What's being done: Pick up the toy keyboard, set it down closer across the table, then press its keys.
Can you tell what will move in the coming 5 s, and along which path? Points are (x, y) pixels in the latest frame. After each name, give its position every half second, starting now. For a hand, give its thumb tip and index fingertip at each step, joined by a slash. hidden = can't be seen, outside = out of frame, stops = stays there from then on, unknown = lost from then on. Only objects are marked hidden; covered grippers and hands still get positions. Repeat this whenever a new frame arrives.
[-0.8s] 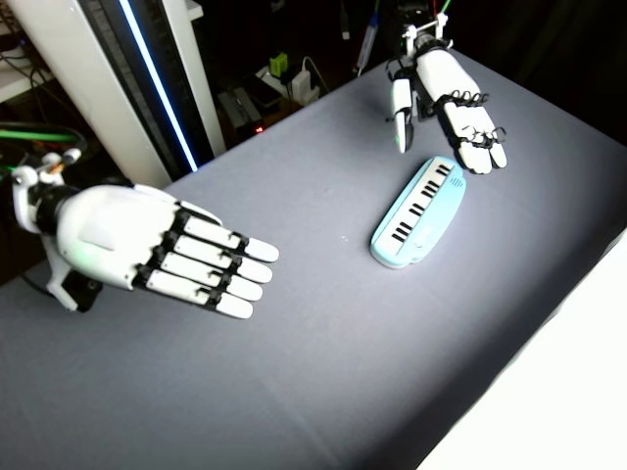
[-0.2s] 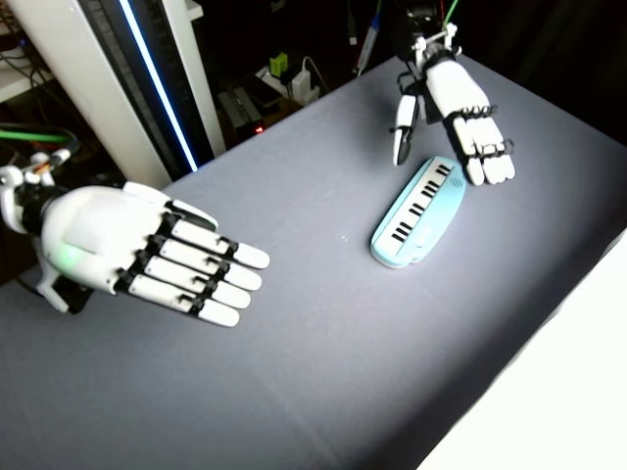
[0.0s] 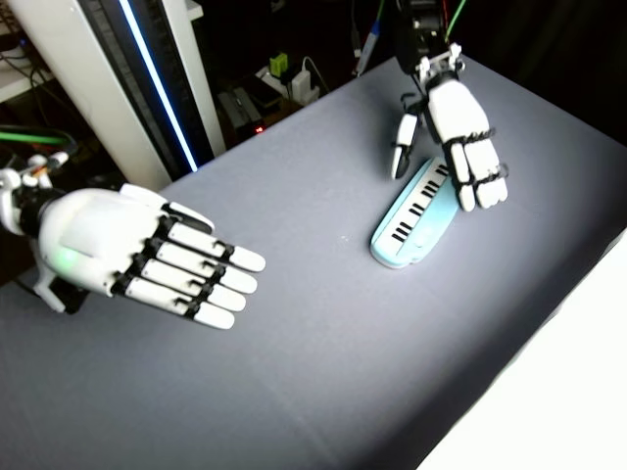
light blue toy keyboard: (419, 212) (420, 215) (419, 215) (377, 230) (334, 245) (292, 260) (299, 279) stops
left robot hand: (213, 229)/(264, 264) (208, 237)/(256, 276) (208, 233)/(257, 272) (205, 218)/(253, 255) (202, 203)/(250, 238) (199, 188)/(247, 220) (199, 186)/(249, 216) (212, 193)/(266, 221) (233, 213)/(286, 247) (230, 222)/(279, 264) (223, 220)/(275, 260)
right robot hand: (395, 178)/(468, 210) (393, 198)/(466, 236) (394, 198)/(455, 236) (358, 208)/(403, 255) (322, 218)/(351, 273) (286, 228)/(300, 292) (292, 226)/(315, 290) (333, 174)/(388, 219) (395, 143)/(464, 159) (400, 142)/(468, 155) (403, 141)/(471, 154)

